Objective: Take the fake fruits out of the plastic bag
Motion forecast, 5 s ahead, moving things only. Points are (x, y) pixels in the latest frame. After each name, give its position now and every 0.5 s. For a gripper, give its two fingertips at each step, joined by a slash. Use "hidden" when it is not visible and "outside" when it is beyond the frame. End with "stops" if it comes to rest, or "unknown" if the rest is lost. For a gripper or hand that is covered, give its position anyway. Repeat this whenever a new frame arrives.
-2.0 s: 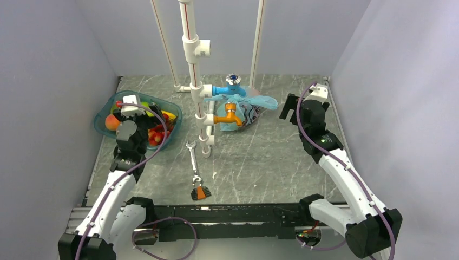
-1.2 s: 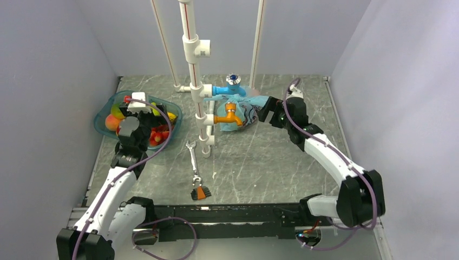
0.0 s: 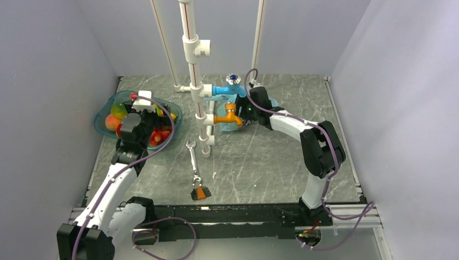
light blue printed plastic bag: (240, 110) (240, 112) (239, 118) (241, 135) (243, 150) (245, 166) (248, 172) (249, 171) (249, 170) (249, 176) (247, 179)
robot's left gripper: (147, 105)/(169, 107) (148, 106)/(171, 108) (149, 105)/(171, 107) (145, 106)/(168, 107) (153, 114)/(176, 114) (176, 157)/(190, 157) (223, 173)/(239, 181) (229, 167)/(246, 174) (230, 173)/(233, 174) (237, 179)/(237, 179) (237, 183)/(237, 183)
robot's right gripper: (230, 114)/(242, 115) (236, 120)/(238, 120) (238, 133)/(239, 133) (242, 147)/(243, 147) (243, 176)/(244, 176) (236, 191)/(237, 190) (237, 188)/(238, 188) (243, 193)/(244, 193) (248, 184)/(251, 182) (243, 168)/(257, 163) (242, 170)/(255, 166)

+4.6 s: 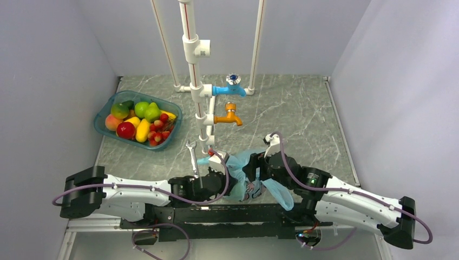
light blue printed plastic bag: (249, 177) (247, 179) (244, 181) (242, 183) (241, 185) (241, 185) (241, 186) stops
robot's left gripper: (237, 180)/(237, 180) (236, 184)/(236, 184) (226, 184)/(226, 184) (217, 187)/(223, 188) (233, 173)/(248, 181) (234, 171)/(245, 177) (238, 178)/(238, 178) (227, 180)/(227, 180) (230, 179)/(230, 179) stops
robot's right gripper: (243, 168)/(257, 163) (244, 169)/(254, 166) (250, 166)/(250, 166) (251, 162)/(251, 162) (249, 165)/(250, 165) (250, 165)/(250, 165) (251, 165)/(251, 165) (252, 168)/(257, 164) (240, 176)/(247, 170) (235, 174)/(243, 169) (237, 172)/(242, 169)

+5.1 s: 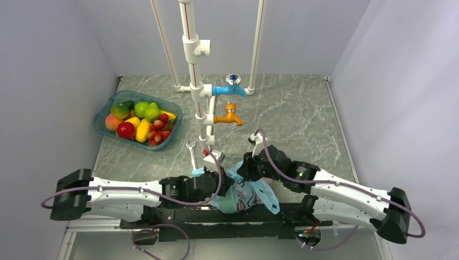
light blue printed plastic bag: (240, 189) (240, 185) (241, 183) (243, 182) stops
robot's left gripper: (234, 180)/(234, 180) (229, 177)/(229, 177) (217, 177)/(223, 179) (231, 159)/(247, 166) (236, 161)/(246, 166) (225, 164)/(225, 164) (221, 166)/(221, 166) (224, 167)/(224, 167) (224, 166)/(224, 166) (225, 167)/(225, 167) (224, 170)/(224, 170)
robot's right gripper: (237, 171)/(241, 169) (249, 163)/(249, 163) (267, 151)/(267, 151) (264, 153)/(264, 153) (262, 154)/(263, 154) (276, 155)/(277, 155) (260, 160)/(272, 156) (260, 155)/(276, 158) (263, 161)/(279, 164) (258, 160)/(271, 163) (266, 158)/(266, 158)

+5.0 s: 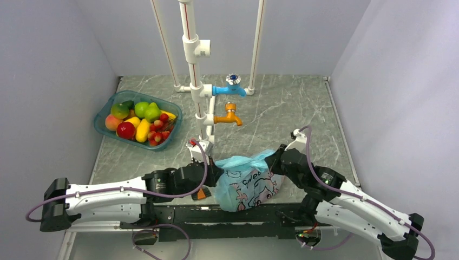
robot's left gripper: (223, 170)/(223, 170) (209, 169)/(221, 172) (224, 158)/(239, 164) (218, 162)/(218, 162) (212, 164)/(212, 164) (210, 162)/(210, 162) (211, 163)/(211, 163) (210, 163)/(210, 163) (210, 155)/(224, 160) (216, 143)/(238, 153) (213, 153)/(218, 155)
robot's right gripper: (267, 158)/(267, 158) (258, 156)/(258, 156) (254, 159)/(254, 159) (261, 159)/(261, 159) (264, 153)/(282, 149) (235, 180)/(247, 163) (244, 161)/(254, 154) (271, 143)/(272, 142) (264, 151)/(264, 151) stops

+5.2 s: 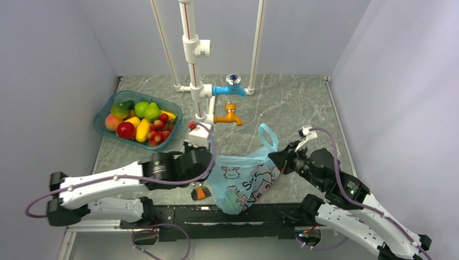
light blue printed plastic bag: (242, 179) (241, 180) (244, 180) (247, 177) (258, 164) (254, 158) (246, 165) (248, 165) (248, 167) (248, 168) (248, 164)
green fake fruit: hidden hidden hidden hidden hidden (246, 151) hidden hidden hidden (236, 157) (235, 155)
robot's left gripper: (207, 153)/(207, 153) (206, 159)/(206, 159) (218, 154)/(218, 154) (220, 154)/(220, 154) (224, 128)/(224, 128) (209, 144)/(209, 144) (200, 164)/(200, 164) (197, 163)/(206, 166) (206, 154)/(221, 164) (208, 151)/(216, 153) (209, 157)/(209, 157)
robot's right gripper: (269, 154)/(269, 154) (273, 165)/(283, 165) (263, 162)/(282, 155) (276, 148)/(283, 148) (285, 125)/(286, 125) (271, 154)/(272, 154) (255, 183)/(265, 167) (243, 151)/(256, 141) (243, 176)/(245, 174) (241, 187)/(243, 186) (247, 165)/(261, 155)

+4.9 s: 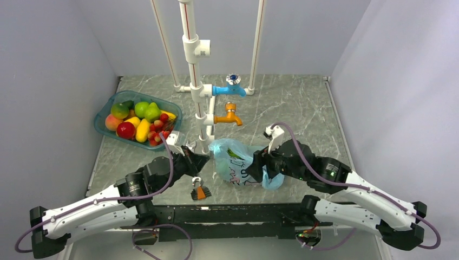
light blue printed plastic bag: (248, 164) (249, 163) (249, 162) (248, 163) (248, 164) (247, 166) (246, 167) (245, 168) (245, 168) (252, 163) (248, 154)
green fake fruit: (235, 155) (235, 153) (235, 152) (236, 153) (237, 153) (237, 154) (236, 154) (238, 154) (244, 156) (258, 156) (258, 149)
robot's left gripper: (209, 156)/(209, 156) (211, 160)/(215, 161) (219, 169)/(233, 174) (227, 159)/(242, 160) (221, 155)/(224, 154) (215, 157)/(215, 157) (211, 156)/(211, 156) (213, 158)/(213, 158) (214, 160)/(214, 160) (212, 156)/(212, 156) (216, 141)/(216, 141)
robot's right gripper: (246, 170)/(259, 161) (241, 157)/(257, 146) (236, 150)/(242, 144) (238, 151)/(238, 150) (249, 149)/(249, 149) (251, 177)/(266, 163) (264, 180)/(279, 165) (241, 153)/(260, 139) (244, 156)/(256, 148) (273, 135)/(273, 135) (266, 112)/(266, 112)

